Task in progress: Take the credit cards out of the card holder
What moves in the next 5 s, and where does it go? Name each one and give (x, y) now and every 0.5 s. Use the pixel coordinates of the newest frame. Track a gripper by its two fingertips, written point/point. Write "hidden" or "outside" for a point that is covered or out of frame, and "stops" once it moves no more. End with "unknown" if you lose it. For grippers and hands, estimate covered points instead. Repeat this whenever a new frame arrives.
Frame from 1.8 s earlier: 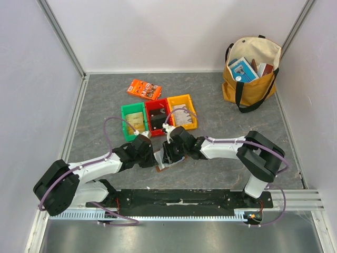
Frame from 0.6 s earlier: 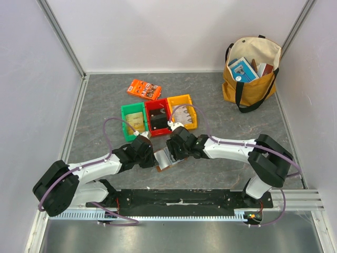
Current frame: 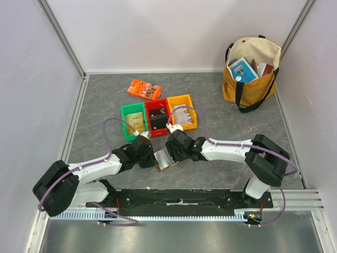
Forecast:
robot's left gripper: (158, 164)/(158, 164) (158, 164)/(158, 164) (158, 164)/(158, 164) (158, 164)/(158, 164) (159, 164)/(159, 164) (151, 157)/(153, 157) (149, 155)/(151, 154) (163, 148)/(165, 147) (164, 156)/(166, 155) (166, 160)/(167, 159) (166, 161)/(167, 161)
robot's right gripper: (172, 158)/(180, 154) (173, 159)/(181, 155) (173, 159)/(179, 156) (176, 158)/(176, 157) (168, 160)/(168, 160) (159, 168)/(161, 167) (157, 169)/(163, 163) (176, 149)/(179, 147) (177, 154)/(177, 154) (175, 155)/(175, 155) (175, 155)/(175, 155)

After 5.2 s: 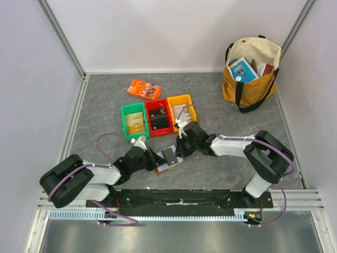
black credit card: (170, 156) (170, 156) (170, 156) (170, 156) (168, 157) (166, 158) (162, 159) (158, 157) (163, 147) (166, 144) (167, 142)
robot's left gripper: (167, 161)/(167, 161) (167, 162)/(167, 162) (168, 162)/(168, 162) (168, 162)/(168, 162) (164, 164)/(164, 164) (165, 164)/(166, 163) (163, 164)/(163, 164) (156, 164)/(156, 164) (158, 149)/(158, 149) (162, 148)/(162, 148) (156, 136)/(159, 142)
robot's right gripper: (175, 155)/(175, 155) (175, 155)/(175, 155) (175, 155)/(175, 155) (175, 155)/(175, 155) (175, 155)/(175, 155) (174, 155)/(174, 155) (174, 155)/(174, 155) (177, 155)/(179, 154) (174, 142)/(180, 131) (173, 145)/(174, 134) (171, 140)/(171, 140)

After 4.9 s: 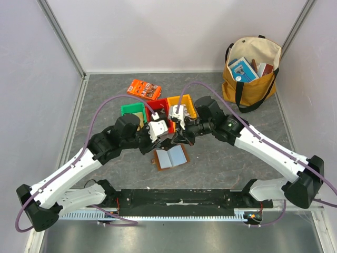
brown card holder: (172, 157) (172, 157) (172, 157) (172, 157) (172, 157) (172, 157) (170, 158) (168, 158) stops
black credit card: (167, 143) (163, 129) (160, 119) stops
robot's left gripper: (159, 140)/(160, 144) (111, 111)/(125, 113) (103, 111)/(121, 111) (105, 111)/(123, 111) (116, 114)/(132, 116) (141, 148)/(152, 148) (152, 161)/(160, 160) (159, 165)/(160, 165) (161, 164)/(162, 164) (147, 158)/(157, 157) (151, 160)/(154, 159)
robot's right gripper: (171, 141)/(171, 141) (172, 118)/(172, 118) (161, 117)/(161, 117) (160, 119)/(168, 117) (177, 130)/(188, 127) (173, 156)/(182, 152) (176, 158)/(184, 154) (174, 160)/(180, 158) (167, 160)/(171, 158) (171, 159)/(176, 157) (171, 161)/(175, 159)

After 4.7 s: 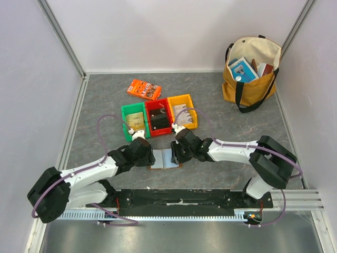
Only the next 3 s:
brown card holder: (165, 159) (169, 159) (174, 160) stops
robot's left gripper: (145, 160)/(154, 159) (153, 160)/(154, 160) (157, 161)/(158, 161) (150, 157)/(160, 155) (113, 135)/(126, 131) (77, 140)/(91, 132) (79, 141)/(93, 133)
robot's right gripper: (172, 161)/(176, 159) (169, 161)/(174, 160) (161, 161)/(166, 158) (175, 144)/(187, 141) (225, 121)/(243, 124) (263, 122)/(283, 130) (267, 125)/(286, 134)

